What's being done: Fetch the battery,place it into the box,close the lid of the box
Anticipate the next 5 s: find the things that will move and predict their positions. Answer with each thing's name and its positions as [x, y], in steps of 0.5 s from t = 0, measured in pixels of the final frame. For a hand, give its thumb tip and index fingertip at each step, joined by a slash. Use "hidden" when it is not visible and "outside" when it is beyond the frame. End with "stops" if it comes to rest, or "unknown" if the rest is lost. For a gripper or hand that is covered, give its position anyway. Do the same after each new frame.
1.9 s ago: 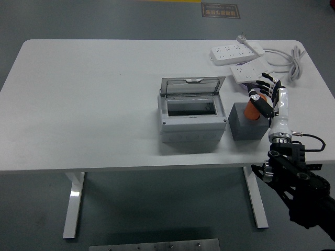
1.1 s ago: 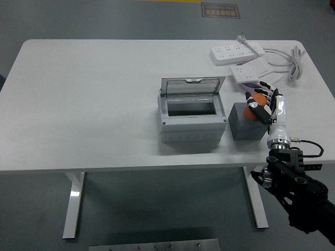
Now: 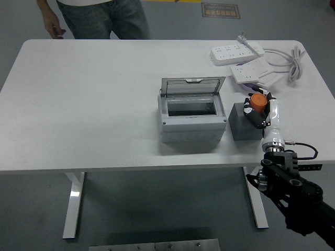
orange cylindrical battery: [255, 107] [255, 107] [254, 110] [254, 109] [255, 105] [257, 98] [255, 93] [247, 92] [230, 97] [217, 100] [202, 103]
white and black robot hand: [247, 99]/[253, 88] [248, 97]/[251, 90] [245, 96]/[247, 93] [245, 94]/[245, 91] [246, 90]/[246, 86] [246, 83]/[246, 79] [240, 80]/[240, 76] [231, 84]/[229, 80] [215, 94]/[212, 88] [202, 98]/[199, 93] [189, 108]/[184, 99]
human hand on the left: [65, 31]/[62, 38] [93, 24]/[92, 36] [116, 24]/[114, 35] [120, 40]/[116, 43] [143, 53]/[140, 60] [161, 80]/[153, 94] [167, 90]/[157, 105] stops
human hand on the right: outside [174, 32]/[175, 37] [194, 49]/[196, 55] [191, 55]/[196, 64] [191, 65]/[198, 74] [202, 83]/[216, 91] [205, 88]/[222, 95] stops

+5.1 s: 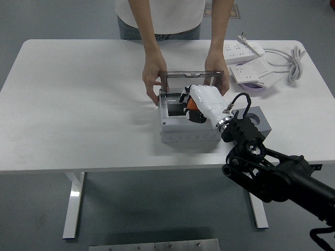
orange cylindrical battery: [199, 104] [192, 101] [191, 98] [189, 97] [192, 98] [198, 102] [199, 102] stops
white and black robot hand: [186, 110]/[181, 101] [178, 107]/[173, 99] [178, 103]/[173, 95] [175, 101]/[170, 92] [171, 101]/[167, 91] [164, 102]/[166, 91] [164, 103]/[167, 92] [165, 104]/[171, 93] [176, 96]/[180, 90] [184, 62]/[188, 60] [186, 60]/[189, 59]
human hand on the right: [206, 87]/[222, 95] [207, 86]/[222, 96] [207, 86]/[222, 96] [207, 86]/[222, 97] [207, 86]/[222, 97] [207, 86]/[222, 97] [209, 82]/[224, 100] [211, 86]/[225, 103] [225, 92]/[233, 101] [230, 86]/[225, 101] [193, 95]/[203, 107]

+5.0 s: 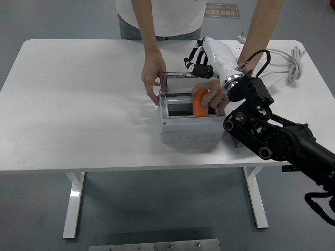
orange cylindrical battery: [200, 103] [201, 107] [194, 108] [194, 109] [194, 109] [193, 108] hidden hidden hidden hidden hidden
transparent hinged box lid: [191, 83] [191, 83] [191, 85] [191, 86] [191, 86] [191, 85] [191, 85] [191, 87] [191, 87] [191, 89] [191, 91]
white and black robot hand: [186, 60]/[189, 59] [180, 63]/[189, 58] [170, 64]/[186, 58] [165, 71]/[181, 63] [163, 73]/[178, 64] [162, 73]/[178, 64] [163, 75]/[179, 67] [165, 82]/[182, 73] [168, 89]/[186, 77] [169, 92]/[187, 80] [170, 94]/[187, 82]
human hand on the right: [193, 95]/[203, 107] [206, 96]/[218, 111] [195, 101]/[202, 115] [213, 103]/[224, 113] [186, 105]/[189, 116] [210, 94]/[221, 107] [212, 73]/[228, 88] [211, 78]/[227, 90] [210, 81]/[227, 92] stops

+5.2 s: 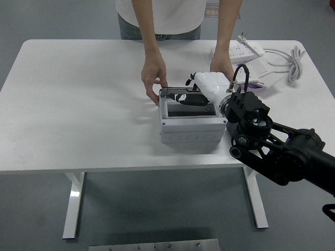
transparent hinged box lid: [191, 92] [191, 94] [191, 94] [191, 97] [191, 101] [192, 105] stops
white and black robot hand: [170, 95]/[187, 84] [168, 99]/[186, 87] [169, 98]/[187, 87] [171, 101]/[188, 90] [172, 105]/[189, 95] [176, 101]/[193, 92] [204, 70]/[218, 66] [251, 38]/[245, 52] [275, 31]/[272, 29] [276, 38]/[285, 26] [274, 41]/[296, 21]
human hand on the left: [166, 89]/[158, 105] [166, 90]/[158, 105] [166, 90]/[158, 105] [166, 91]/[158, 105] [166, 92]/[158, 105] [142, 57]/[139, 77] [71, 19]/[54, 21] outside outside outside outside
human hand on the right: [211, 83]/[229, 93] [211, 84]/[229, 94] [211, 84]/[229, 94] [211, 84]/[229, 94] [210, 84]/[229, 95] [208, 80]/[234, 86] outside outside outside outside outside

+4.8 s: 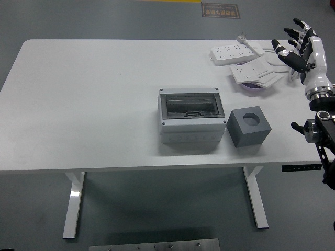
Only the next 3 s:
white and black robot hand: [274, 41]/[295, 20] [275, 41]/[299, 22] [269, 48]/[293, 27] [262, 59]/[281, 36] [263, 58]/[283, 34] stops

